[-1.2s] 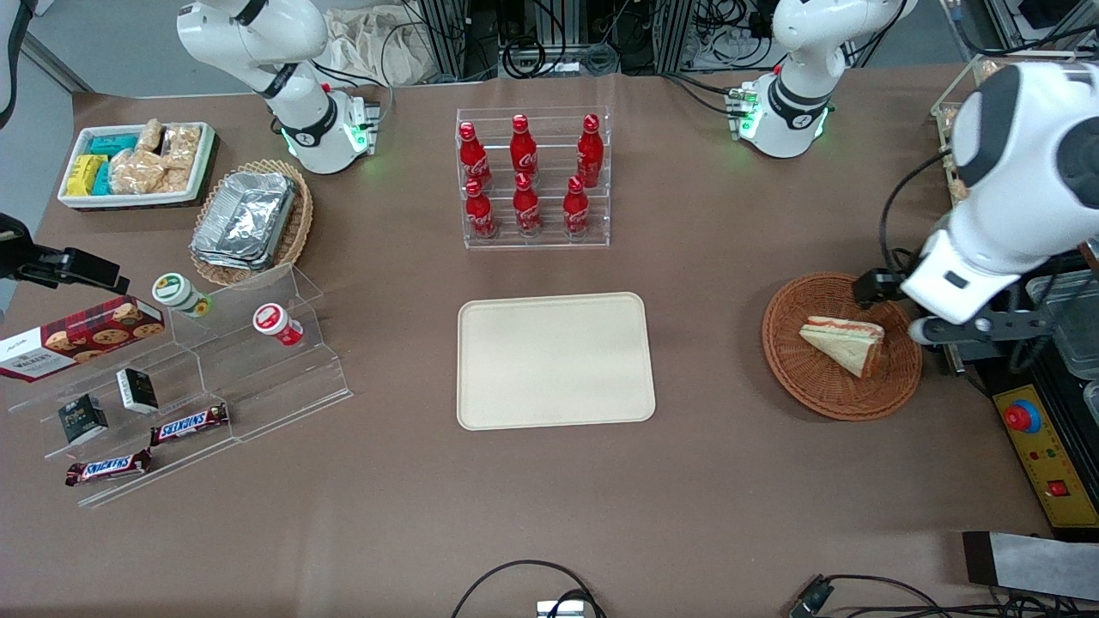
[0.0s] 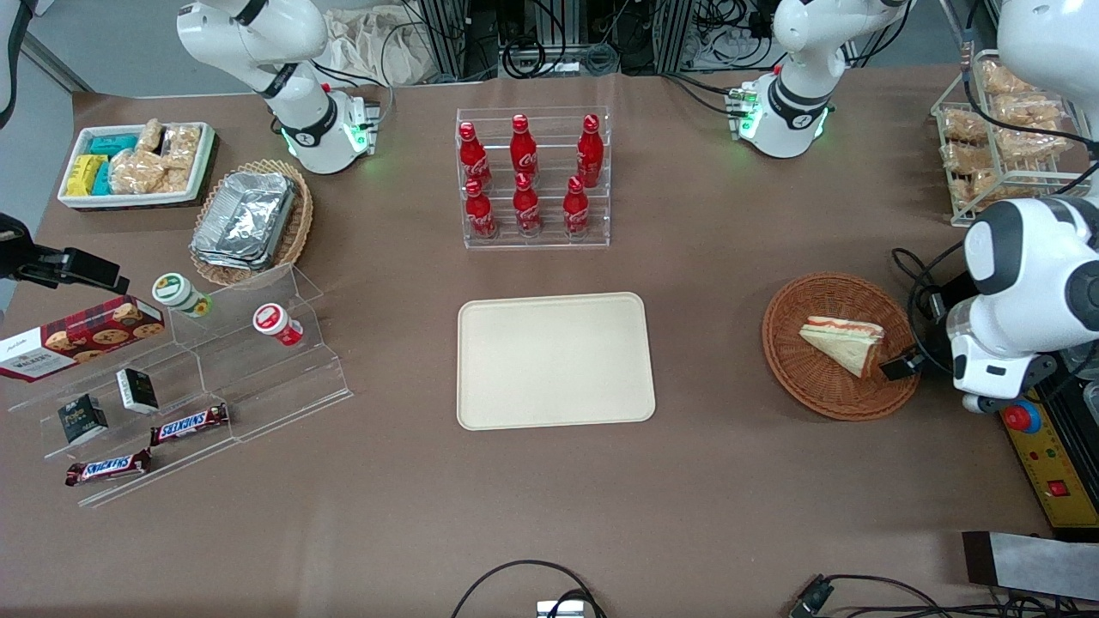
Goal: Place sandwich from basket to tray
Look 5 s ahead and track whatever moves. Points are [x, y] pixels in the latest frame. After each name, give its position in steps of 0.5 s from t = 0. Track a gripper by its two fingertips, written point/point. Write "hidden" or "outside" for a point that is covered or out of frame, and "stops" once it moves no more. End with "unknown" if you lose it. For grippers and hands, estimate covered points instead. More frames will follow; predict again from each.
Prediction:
wrapped triangular sandwich: [845, 343] [845, 343] [845, 343] [845, 343] [851, 337] [848, 330] [746, 338] hidden hidden hidden [623, 364]
gripper: [886, 367]/[927, 339] [867, 364]/[902, 334] [863, 355]/[896, 325] [852, 349]/[883, 319] [855, 340]/[871, 325] [869, 331]/[882, 323] [766, 325]/[778, 323] [656, 335]/[667, 335] [629, 357]/[639, 357] [621, 361]/[638, 361] [637, 355]/[689, 350]

